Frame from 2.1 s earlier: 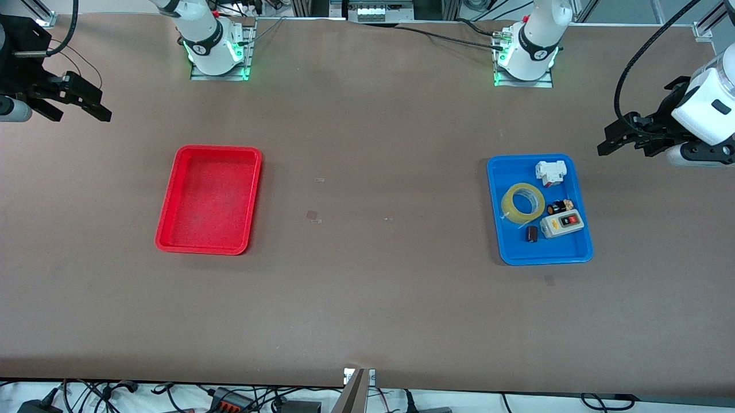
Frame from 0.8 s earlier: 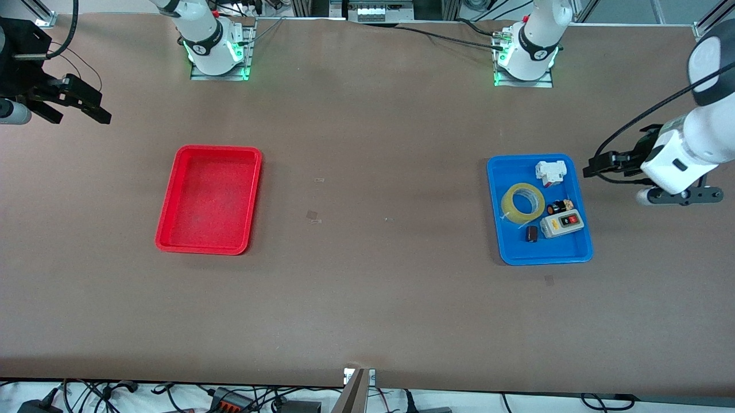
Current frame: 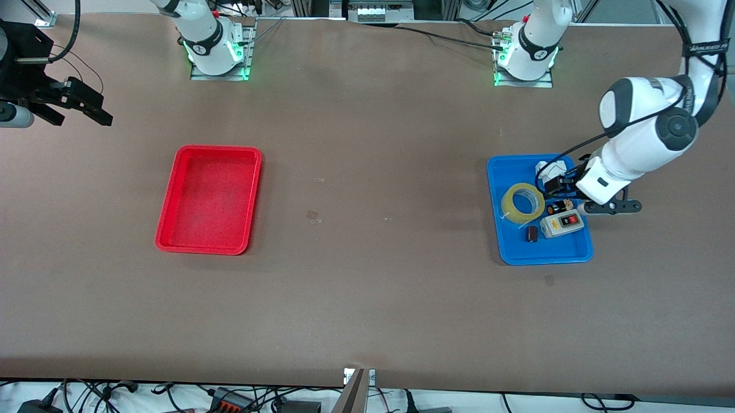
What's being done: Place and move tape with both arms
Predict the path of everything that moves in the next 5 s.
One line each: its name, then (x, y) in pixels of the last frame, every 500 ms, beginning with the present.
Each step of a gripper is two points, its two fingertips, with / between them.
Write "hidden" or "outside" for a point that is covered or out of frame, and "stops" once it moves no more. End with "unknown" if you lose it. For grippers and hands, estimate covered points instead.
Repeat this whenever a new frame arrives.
yellow tape roll: (523, 203) (523, 203) (523, 203) (522, 203) (521, 202) (519, 199) (522, 190) (470, 177) (410, 176) (376, 179) (369, 184)
robot's left gripper: (548, 195)/(580, 194) (530, 195)/(561, 195) (523, 196)/(552, 196) (519, 195)/(547, 195) (518, 196)/(543, 196) (526, 198)/(534, 198) (535, 192)/(544, 192) (481, 176)/(490, 176) (419, 173)/(428, 173) (380, 176)/(388, 176) (371, 180)/(389, 179)

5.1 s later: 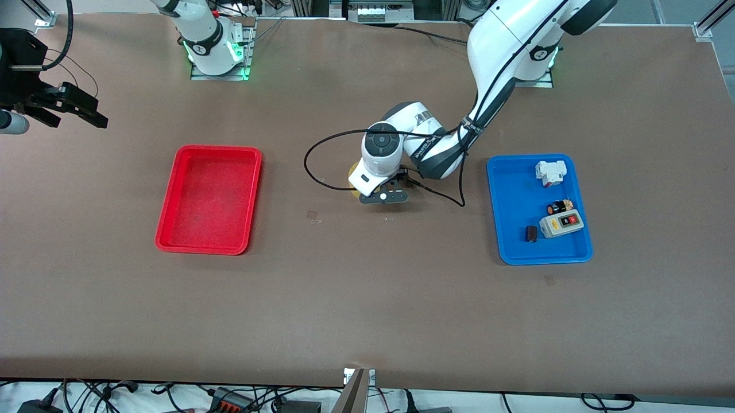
yellow tape roll: (369, 185) (369, 185) (369, 185) (369, 185) (369, 185) (369, 185) (369, 185) (370, 185) (358, 187) (293, 190) (227, 193)
robot's left gripper: (369, 181)/(391, 180) (395, 194)/(428, 188) (479, 191)/(518, 183) (580, 182)/(624, 176) (638, 165)/(682, 162) (614, 140)/(659, 140) (618, 143)/(664, 143) stops
robot's right gripper: (51, 118)/(98, 120) (85, 132)/(131, 131) (196, 158)/(238, 157) (284, 175)/(320, 174) (322, 184)/(354, 183) (337, 183)/(366, 182) (338, 185)/(366, 183) (349, 186)/(357, 185) (336, 186)/(344, 186) (251, 196)/(260, 196) (200, 194)/(207, 194)

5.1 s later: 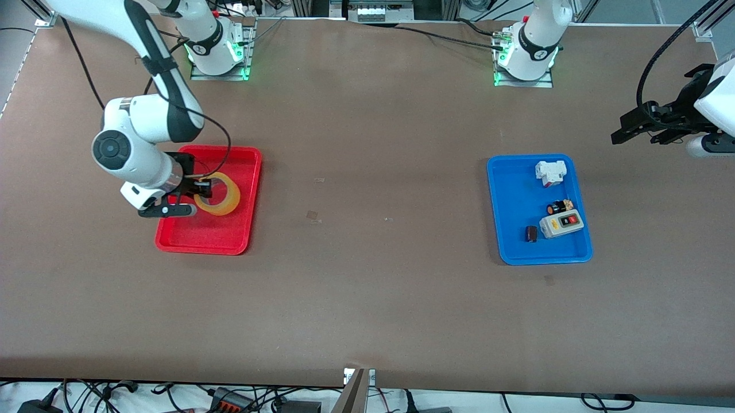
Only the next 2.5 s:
robot's right gripper: (195, 194)/(203, 194) (193, 195)/(200, 194) (177, 197)/(205, 196) (134, 190)/(170, 189) (73, 160)/(117, 162) (39, 112)/(85, 116)

